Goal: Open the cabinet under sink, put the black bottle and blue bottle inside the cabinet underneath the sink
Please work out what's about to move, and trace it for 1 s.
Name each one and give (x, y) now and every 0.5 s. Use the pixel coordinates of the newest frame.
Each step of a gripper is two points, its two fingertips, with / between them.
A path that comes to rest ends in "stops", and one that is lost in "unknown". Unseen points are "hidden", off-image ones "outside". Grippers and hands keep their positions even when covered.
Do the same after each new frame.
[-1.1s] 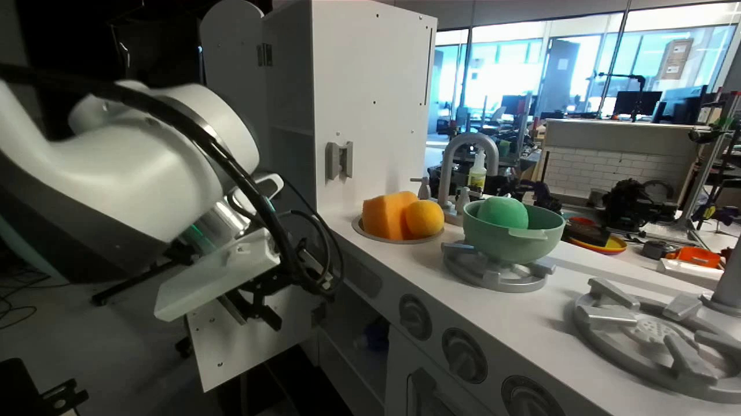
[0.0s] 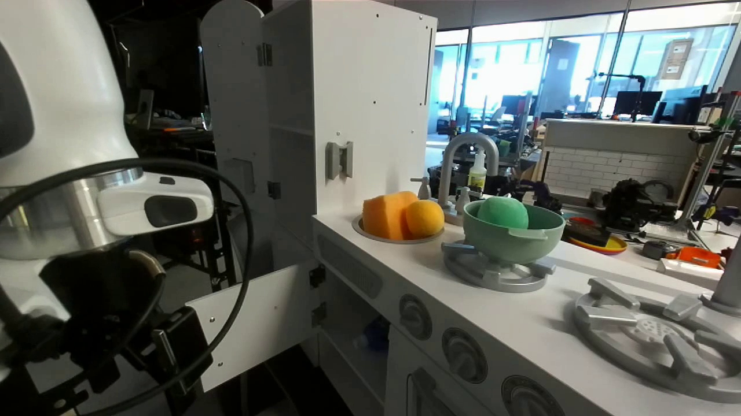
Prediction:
gripper: (182, 406)/(110, 386) (172, 299)/(115, 273) (99, 163)/(28, 148)

